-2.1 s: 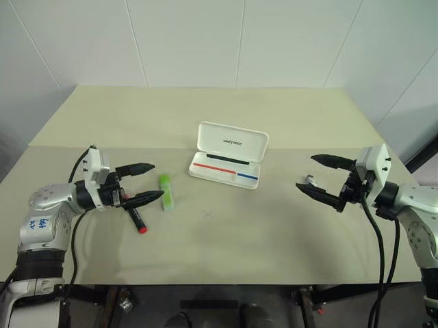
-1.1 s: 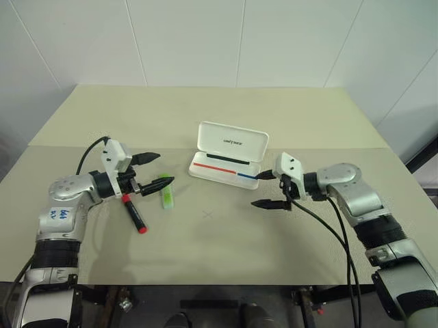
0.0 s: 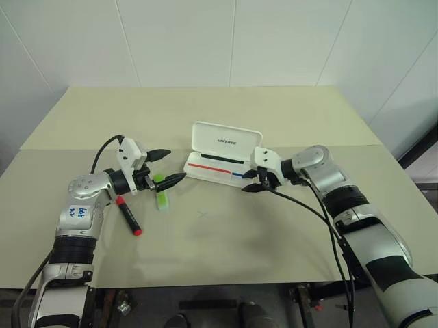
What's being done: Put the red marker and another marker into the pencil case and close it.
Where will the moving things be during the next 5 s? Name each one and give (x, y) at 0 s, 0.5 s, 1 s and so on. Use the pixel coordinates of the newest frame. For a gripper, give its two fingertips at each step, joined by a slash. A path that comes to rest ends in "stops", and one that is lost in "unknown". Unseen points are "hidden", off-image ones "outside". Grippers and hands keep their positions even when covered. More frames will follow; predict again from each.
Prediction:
white pencil case: (223, 156) (222, 156) (218, 154) (228, 172) (243, 193) stops
left gripper: (171, 151)/(186, 174) (170, 150)/(185, 172) (166, 147)/(183, 169) (164, 159)/(176, 185) (161, 170)/(172, 197) (164, 172)/(174, 198) (162, 172)/(173, 198) (159, 172)/(171, 198) (157, 172)/(169, 198) (122, 183)/(148, 197) (115, 205)/(146, 209)
right gripper: (242, 176)/(242, 189) (244, 180)/(244, 188) (240, 182)/(240, 187) (256, 200)/(255, 204) (272, 224)/(272, 229) (274, 225)/(274, 230) (280, 217)/(280, 230) (287, 208)/(287, 229) (294, 198)/(294, 228) (287, 175)/(284, 206) (280, 162)/(276, 194)

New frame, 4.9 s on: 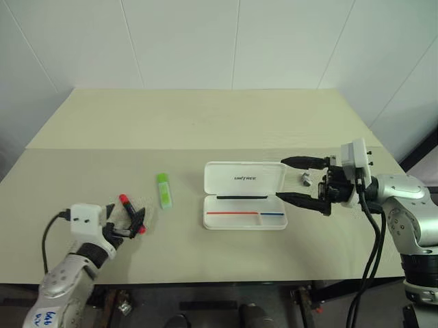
white pencil case: (245, 196) (245, 196) (245, 196) (250, 197) (250, 197) (250, 197) (252, 197) stops
black marker with red cap: (132, 214) (132, 214) (128, 213) (134, 208) (144, 186) (176, 184) (214, 187) (238, 194) (257, 200) (257, 205) (253, 205)
green highlighter: (164, 191) (164, 191) (164, 191) (170, 191) (169, 191) (169, 191) (172, 190) stops
small grey eraser: (306, 180) (305, 180) (305, 179) (312, 182) (312, 182) (311, 182) (313, 182) (314, 183) stops
left gripper: (114, 204)/(144, 208) (120, 211)/(153, 212) (123, 213)/(142, 213) (130, 213)/(139, 213) (138, 190)/(149, 190) (166, 185)/(174, 193) (205, 185)/(207, 195) (229, 191)/(232, 201) (248, 196)/(250, 206) (250, 200)/(251, 211) (252, 197)/(254, 213)
right gripper: (281, 161)/(276, 194) (279, 163)/(275, 196) (279, 161)/(275, 194) (279, 163)/(276, 196) (279, 169)/(280, 203) (300, 182)/(296, 212) (315, 186)/(309, 215) (318, 188)/(309, 218) (321, 188)/(309, 220) (322, 186)/(308, 218) (320, 183)/(305, 215)

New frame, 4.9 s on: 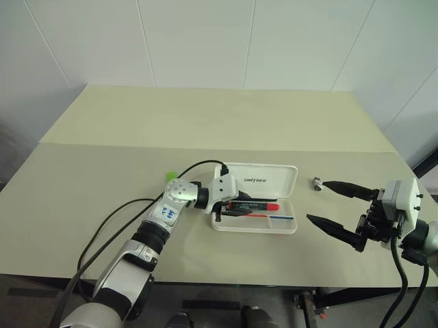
green highlighter: (173, 190) (173, 190) hidden (174, 189) (174, 189) (174, 189) (174, 189) (172, 189) (172, 183) (178, 164) (204, 184)
left gripper: (250, 198)/(252, 212) (258, 192)/(261, 219) (219, 181)/(234, 205) (169, 187)/(195, 196) (161, 192)/(191, 196) (163, 194)/(190, 196) (166, 193)/(184, 193) (167, 191)/(178, 192) (166, 187)/(178, 187) (170, 166)/(182, 172) (197, 183)/(205, 191)
right gripper: (322, 183)/(307, 215) (313, 182)/(299, 213) (303, 179)/(293, 210) (295, 179)/(286, 210) (293, 182)/(285, 213) (294, 182)/(286, 213) (294, 179)/(286, 211) (295, 174)/(285, 206) (292, 172)/(283, 204) (292, 173)/(283, 204) (305, 176)/(292, 207)

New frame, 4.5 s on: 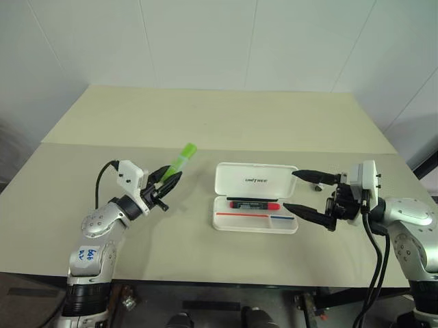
white pencil case: (256, 198) (256, 198) (256, 198) (256, 198) (256, 198) (253, 201) (253, 202) (253, 202) (251, 202) (251, 202) (246, 202)
green highlighter: (178, 164) (204, 184) (229, 205) (250, 218) (247, 216) (246, 226) (246, 229) (246, 228) (244, 228) (244, 228) (240, 228)
left gripper: (170, 166)/(182, 172) (197, 183)/(205, 191) (224, 200)/(227, 211) (245, 212)/(246, 224) (240, 211)/(243, 222) (242, 203)/(244, 230) (247, 204)/(247, 236) (250, 205)/(249, 240) (233, 182)/(231, 217) (218, 158)/(222, 192) (216, 159)/(220, 193)
right gripper: (292, 173)/(283, 204) (305, 176)/(292, 207) (318, 180)/(301, 211) (328, 182)/(308, 213) (328, 181)/(308, 212) (327, 181)/(307, 211) (325, 181)/(306, 210) (322, 181)/(303, 210) (332, 177)/(305, 190) (331, 181)/(302, 183) (325, 180)/(297, 182)

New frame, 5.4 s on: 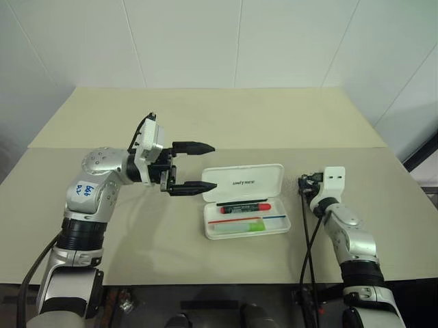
small grey eraser: (308, 181) (318, 184) (315, 197) (291, 211) (279, 218) (275, 220) stops
left gripper: (215, 149)/(217, 185) (217, 158)/(216, 193) (220, 164)/(218, 200) (216, 172)/(214, 207) (214, 175)/(212, 210) (213, 175)/(211, 210) (209, 171)/(208, 203) (204, 172)/(204, 194) (197, 164)/(197, 173) (188, 162)/(188, 165) (206, 170)/(205, 173)
right gripper: (315, 178)/(301, 179) (322, 181)/(312, 182) (311, 192)/(302, 196) (285, 208)/(280, 213) (272, 210)/(272, 225) (267, 200)/(270, 231) (285, 188)/(284, 220) (298, 178)/(294, 212) (299, 176)/(294, 209) (298, 174)/(293, 206) (296, 176)/(290, 208)

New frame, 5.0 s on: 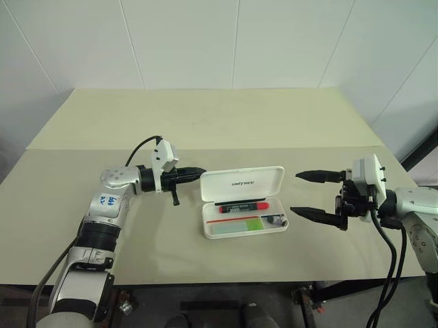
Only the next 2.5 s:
white pencil case: (244, 202) (246, 212) (247, 216) stops
left gripper: (206, 170)/(205, 173) (218, 197)/(218, 199) (231, 213)/(231, 216) (241, 219)/(240, 221) (227, 199)/(227, 202) (202, 178)/(202, 180)
right gripper: (296, 176)/(290, 208) (295, 178)/(289, 210) (297, 181)/(290, 214) (299, 187)/(291, 220) (301, 187)/(292, 218) (305, 182)/(296, 212)

